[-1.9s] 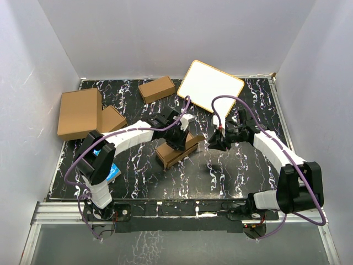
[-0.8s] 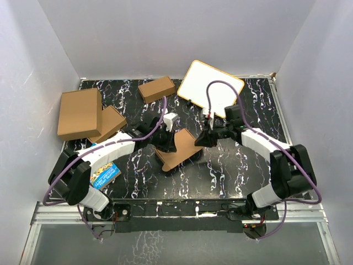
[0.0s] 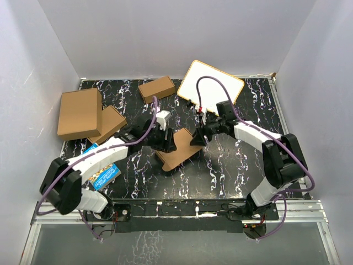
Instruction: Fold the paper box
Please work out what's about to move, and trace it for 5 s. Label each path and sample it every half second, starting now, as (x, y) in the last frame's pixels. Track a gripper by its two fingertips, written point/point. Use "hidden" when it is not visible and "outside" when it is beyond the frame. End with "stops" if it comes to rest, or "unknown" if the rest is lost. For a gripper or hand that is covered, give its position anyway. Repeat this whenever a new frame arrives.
brown cardboard box with flap: (179, 150) (180, 150) (182, 148) (184, 147) (186, 146) (186, 146) (186, 146) (185, 146) (182, 145) (179, 140) (179, 135)
robot's left gripper: (167, 145)/(176, 148) (153, 146)/(168, 147) (153, 151)/(167, 148) (157, 153)/(168, 147) (159, 152)/(169, 144) (161, 153)/(171, 144) (164, 150)/(171, 142) (165, 146)/(170, 140) (162, 145)/(166, 139) (158, 143)/(163, 137) (161, 138)/(165, 130)
robot's right gripper: (190, 143)/(192, 136) (190, 135)/(195, 132) (191, 136)/(193, 136) (195, 135)/(196, 135) (197, 134)/(198, 135) (198, 134)/(198, 135) (198, 134)/(198, 135) (197, 135)/(200, 136) (203, 128)/(207, 127) (206, 126)/(210, 118) (195, 144)/(195, 123)

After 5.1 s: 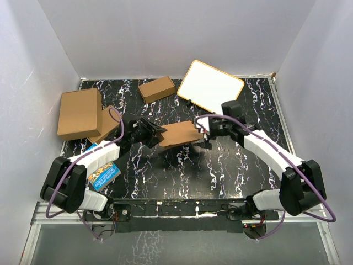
brown cardboard box with flap: (179, 135) (177, 133) (178, 132) (179, 131) (180, 126) (184, 131) (190, 140) (189, 146) stops
robot's left gripper: (162, 138)/(165, 130) (162, 137)/(164, 128) (163, 137)/(165, 128) (164, 136)/(166, 121) (154, 134)/(159, 117) (142, 126)/(153, 117) (145, 136)/(156, 130) (147, 142)/(158, 134) (153, 148)/(164, 140) (154, 145)/(164, 138) (162, 146)/(167, 144)
robot's right gripper: (192, 144)/(192, 123) (184, 152)/(182, 131) (180, 143)/(181, 129) (180, 138)/(181, 128) (183, 137)/(185, 127) (188, 127)/(192, 120) (189, 138)/(191, 138) (187, 143)/(190, 147) (185, 138)/(194, 143) (196, 137)/(208, 133) (201, 148)/(202, 147)

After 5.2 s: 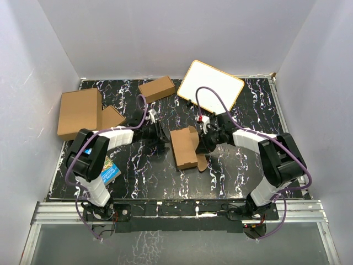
robot's left gripper: (165, 143)/(169, 141) (166, 135)/(172, 133) (152, 123)/(165, 122) (171, 141)/(176, 141) (172, 145)/(177, 145) (167, 136)/(177, 137) (154, 132)/(169, 134) (152, 133)/(168, 134) (151, 139)/(166, 139) (156, 144)/(170, 144) (157, 147)/(171, 147)
robot's right gripper: (196, 152)/(197, 151) (187, 156)/(189, 153) (191, 162)/(191, 154) (193, 166)/(192, 159) (193, 169)/(192, 163) (191, 175)/(188, 168) (188, 178)/(185, 169) (189, 180)/(186, 171) (187, 181)/(184, 172) (186, 179)/(183, 171) (186, 177)/(184, 171)

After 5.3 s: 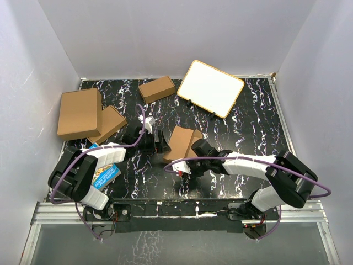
robot's left gripper: (157, 149)/(171, 149) (157, 150)/(171, 150) (159, 150)/(172, 150) (163, 150)/(173, 150) (164, 150)/(173, 149) (166, 150)/(175, 150) (166, 150)/(176, 149) (164, 147)/(176, 147) (162, 137)/(164, 137) (163, 160)/(163, 160) (166, 153)/(167, 153)
robot's right gripper: (186, 175)/(185, 171) (188, 170)/(188, 168) (188, 168)/(188, 166) (187, 166)/(188, 165) (187, 165)/(187, 164) (185, 164)/(186, 163) (184, 164)/(185, 160) (194, 151)/(196, 143) (194, 118)/(195, 118) (195, 126)/(195, 125) (204, 139)/(205, 138)

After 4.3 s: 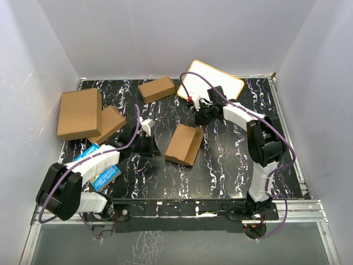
brown cardboard box with flap: (184, 145) (184, 150) (185, 155) (188, 153) (188, 153) (188, 153) stops
robot's left gripper: (161, 155)/(162, 155) (166, 156)/(167, 156) (169, 142)/(170, 142) (160, 136)/(167, 137) (157, 144)/(169, 145) (166, 142)/(170, 163) (177, 150)/(173, 169) (179, 149)/(176, 164) (179, 151)/(177, 162) stops
robot's right gripper: (195, 124)/(196, 123) (200, 135)/(200, 135) (207, 156)/(207, 155) (212, 153)/(212, 148) (207, 162)/(203, 144) (211, 171)/(204, 154) (211, 175)/(204, 162) (208, 177)/(201, 165) (211, 177)/(204, 167) (209, 173)/(204, 167) (207, 172)/(205, 170)

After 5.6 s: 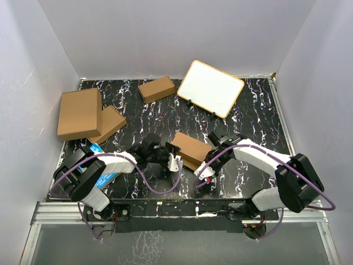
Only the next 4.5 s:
robot's right gripper: (203, 171)/(202, 170) (199, 172)/(198, 172) (196, 175)/(195, 174) (196, 175)/(195, 174) (194, 176)/(193, 175) (193, 177)/(192, 177) (191, 180)/(190, 179) (192, 180)/(191, 179) (192, 178)/(191, 177) (192, 175)/(191, 174)

